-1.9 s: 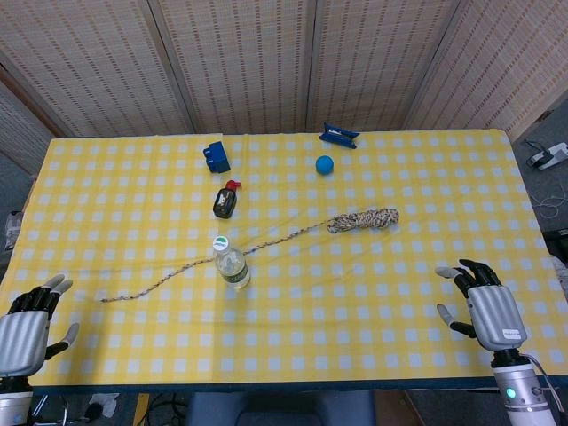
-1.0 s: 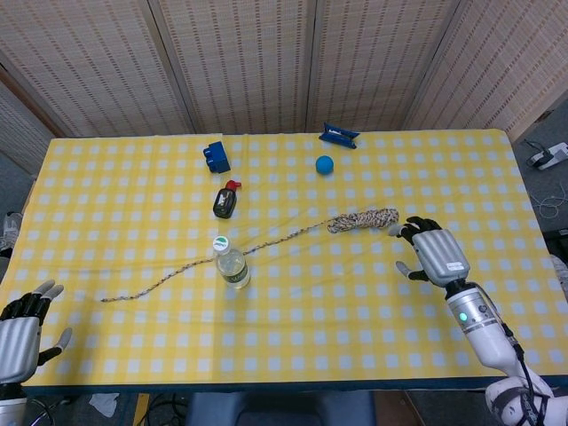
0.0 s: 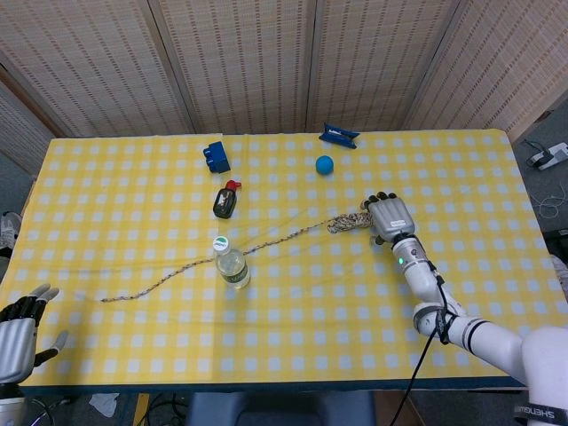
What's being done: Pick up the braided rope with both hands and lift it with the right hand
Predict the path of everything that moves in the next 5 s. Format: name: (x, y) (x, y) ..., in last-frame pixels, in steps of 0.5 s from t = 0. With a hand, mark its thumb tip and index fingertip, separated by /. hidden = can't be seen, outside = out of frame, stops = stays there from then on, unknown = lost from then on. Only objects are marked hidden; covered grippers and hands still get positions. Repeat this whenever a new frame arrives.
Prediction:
braided rope: (335, 225) (335, 225) (333, 228) (325, 230) (310, 231) (306, 233) stops
left robot hand: (66, 332)/(58, 289) (67, 331)/(59, 289) (67, 331)/(59, 289) (63, 324)/(57, 286) (69, 311)/(67, 283) (107, 292)/(109, 270) (129, 291)/(130, 273) (141, 296)/(141, 280) (145, 299)/(144, 285) (145, 298)/(145, 286) (144, 295)/(144, 288)
right robot hand: (372, 241)/(362, 207) (371, 237)/(364, 206) (368, 237)/(363, 213) (360, 238)/(354, 217) (346, 240)/(337, 217) (342, 241)/(334, 218) (343, 241)/(334, 220) stops

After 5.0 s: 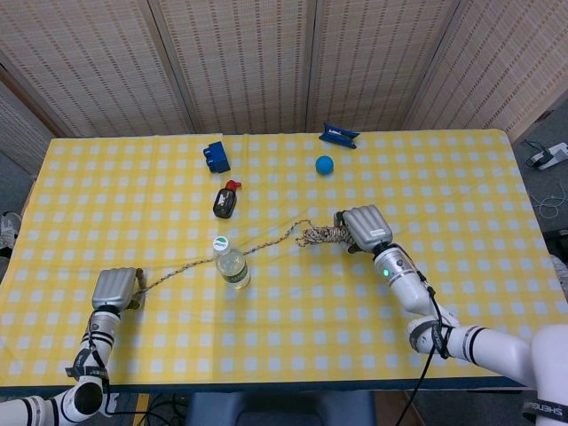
braided rope: (309, 236) (309, 235) (303, 224) (274, 208) (234, 194) (212, 186) (194, 194) (184, 212) (197, 211) (217, 196) (225, 181)
left robot hand: (144, 295)/(144, 288) (143, 292)/(143, 286) (128, 276)/(126, 270) (99, 240)/(96, 235) (86, 204)/(83, 199) (136, 196)/(135, 189) (176, 188)/(176, 181) (179, 171)/(179, 166) (149, 178)/(148, 173) (123, 193)/(121, 188) (111, 197)/(109, 192)
right robot hand: (344, 244)/(335, 223) (344, 243)/(335, 222) (335, 231)/(330, 210) (308, 214)/(304, 193) (266, 202)/(262, 179) (233, 194)/(230, 171) (207, 203)/(203, 178) (199, 221)/(190, 197) (210, 222)/(202, 195) (224, 211)/(216, 180) (236, 195)/(232, 166)

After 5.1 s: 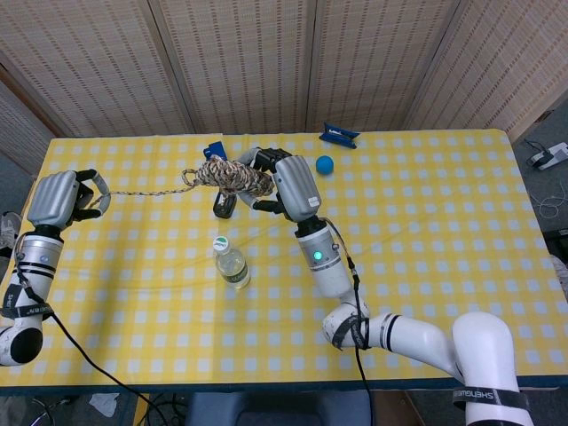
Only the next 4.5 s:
braided rope: (225, 178) (203, 171) (200, 189) (194, 208) (186, 217) (200, 207) (208, 201) (219, 202) (247, 208) (257, 210)
left robot hand: (109, 197)/(106, 192) (132, 194)/(131, 188) (181, 198)/(180, 192) (189, 184)/(189, 177) (160, 177)/(158, 171) (137, 200)/(134, 194) (125, 216)/(124, 209) (114, 226)/(114, 208) (90, 238)/(83, 190) (65, 271)/(55, 225)
right robot hand: (238, 192)/(235, 163) (218, 186)/(214, 157) (205, 199)/(201, 174) (196, 218)/(189, 193) (200, 228)/(190, 201) (211, 218)/(202, 190) (217, 211)/(211, 184) (227, 210)/(221, 185) (253, 216)/(248, 191) (265, 219)/(259, 194)

